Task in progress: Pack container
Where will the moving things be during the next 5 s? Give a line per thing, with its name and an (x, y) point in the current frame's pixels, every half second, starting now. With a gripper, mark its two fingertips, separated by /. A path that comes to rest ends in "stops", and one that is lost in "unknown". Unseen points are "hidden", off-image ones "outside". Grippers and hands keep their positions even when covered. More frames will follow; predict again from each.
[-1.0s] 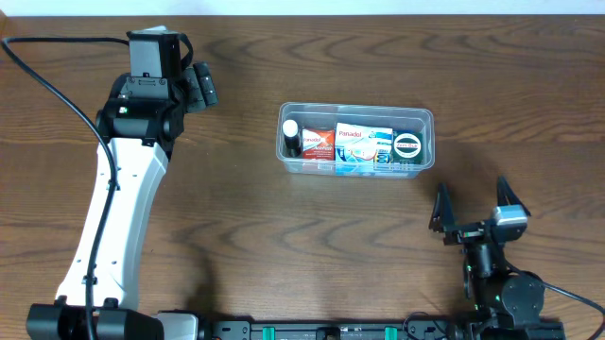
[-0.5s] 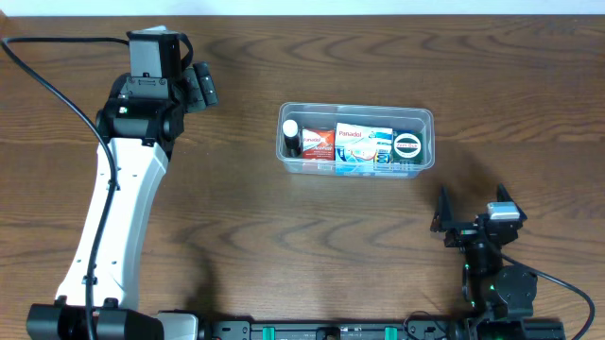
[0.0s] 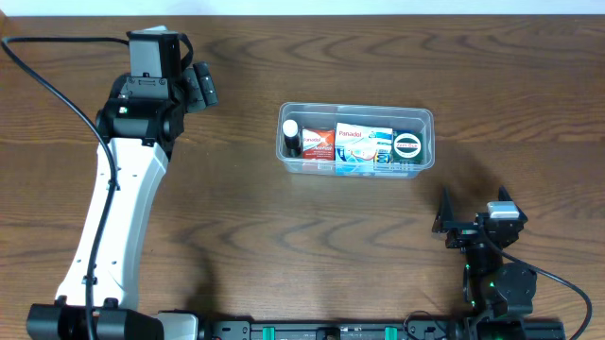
robot's left gripper: (146, 88)/(198, 78) (146, 88)/(198, 78) (146, 88)/(198, 78) (144, 91)/(197, 80) (127, 153)/(183, 139) (142, 190)/(190, 175) (144, 196)/(191, 183) (147, 196)/(197, 186) (154, 194)/(204, 189) stops

